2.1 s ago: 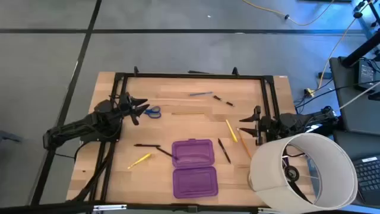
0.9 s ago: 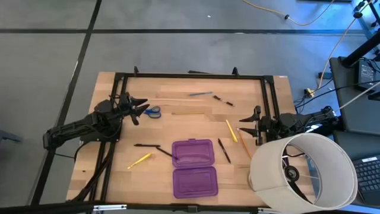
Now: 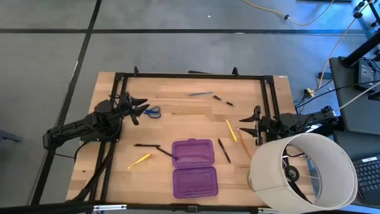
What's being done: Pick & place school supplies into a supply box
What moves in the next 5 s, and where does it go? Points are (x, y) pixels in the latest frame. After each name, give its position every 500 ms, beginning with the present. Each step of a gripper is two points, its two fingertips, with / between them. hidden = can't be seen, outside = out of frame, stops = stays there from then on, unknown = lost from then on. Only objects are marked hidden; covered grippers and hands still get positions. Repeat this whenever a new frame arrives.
robot's left gripper: (148, 100)/(149, 105) (148, 100)/(149, 105) (148, 100)/(149, 105) (148, 100)/(149, 104) (148, 101)/(150, 105) (150, 105)/(150, 110) (150, 107)/(150, 111) (150, 105)/(150, 110) (147, 107)/(148, 112) (144, 132)/(144, 136) (139, 143)/(139, 146)
robot's right gripper: (239, 128)/(239, 122) (239, 128)/(239, 121) (239, 128)/(239, 121) (239, 128)/(239, 121) (239, 125)/(239, 118) (239, 124)/(240, 118) (239, 123)/(240, 117) (239, 123)/(240, 116) (239, 119)/(241, 113) stops

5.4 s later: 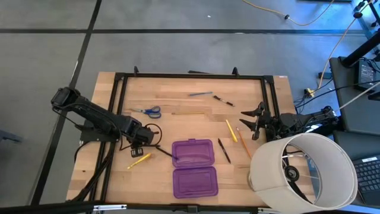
black pen: (147, 145) (147, 145) (147, 145) (147, 145) (147, 144) (151, 142) (165, 152) (182, 164) (194, 173) (190, 171) (190, 172)
robot's left gripper: (139, 143)/(139, 146) (141, 141)/(142, 147) (142, 142)/(143, 148) (138, 144)/(139, 148) (139, 144)/(139, 146) (142, 144)/(142, 145) (168, 150)/(168, 151) (181, 166)/(181, 167) (183, 176)/(183, 178) (178, 172)/(178, 173) (179, 170)/(179, 172)

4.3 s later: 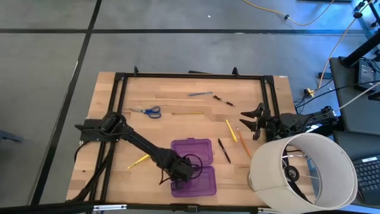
robot's left gripper: (178, 173)/(178, 175) (179, 171)/(179, 173) (179, 169)/(179, 173) (173, 166)/(174, 170) (169, 164)/(170, 168) (156, 154)/(160, 162) (142, 151)/(148, 159) (143, 151)/(149, 158) stops

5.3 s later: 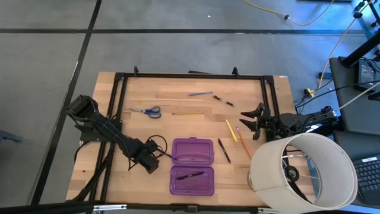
yellow pen: (140, 160) (140, 160) (141, 163) hidden (186, 171) stops
robot's left gripper: (146, 155)/(151, 161) (145, 155)/(147, 159) (148, 158)/(149, 160) (169, 162)/(170, 163) (194, 168)/(195, 170) (195, 169)/(196, 171) (194, 169)/(194, 171) (194, 170)/(194, 174) (195, 170)/(195, 175) (179, 156)/(178, 161) (165, 148)/(165, 153)

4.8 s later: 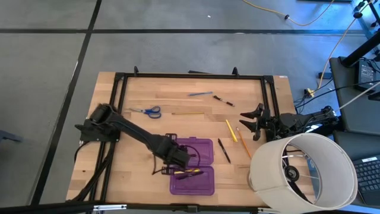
black pen: hidden hidden (166, 153) (166, 153) (167, 148) (167, 148) (167, 150) (160, 153) (171, 160) (181, 166) (190, 172)
robot's left gripper: (173, 153)/(173, 158) (160, 145)/(160, 150) (163, 149)/(162, 153) (161, 149)/(161, 153) (163, 150)/(163, 154) (163, 151)/(163, 154) (160, 157)/(160, 157) (144, 162)/(144, 163) (143, 164)/(144, 165) (180, 170)/(180, 170) (187, 176)/(187, 177)

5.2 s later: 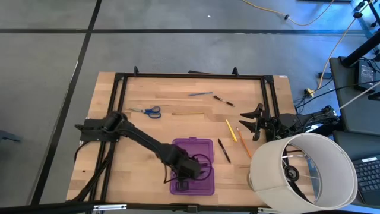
robot's left gripper: (186, 174)/(186, 175) (185, 175)/(185, 176) (185, 174)/(185, 175) (183, 173)/(183, 174) (182, 173)/(182, 177) (189, 164)/(189, 167) (185, 160)/(185, 161) (176, 142)/(176, 143) (174, 145)/(174, 146) (167, 137)/(167, 138) (164, 132)/(164, 133)
robot's right gripper: (239, 120)/(240, 115) (239, 120)/(240, 115) (239, 120)/(240, 115) (239, 120)/(240, 115) (239, 120)/(240, 115) (239, 120)/(240, 115) (236, 125)/(237, 120) (230, 122)/(233, 118) (220, 126)/(223, 122) (212, 136)/(215, 132) (218, 142)/(222, 138)

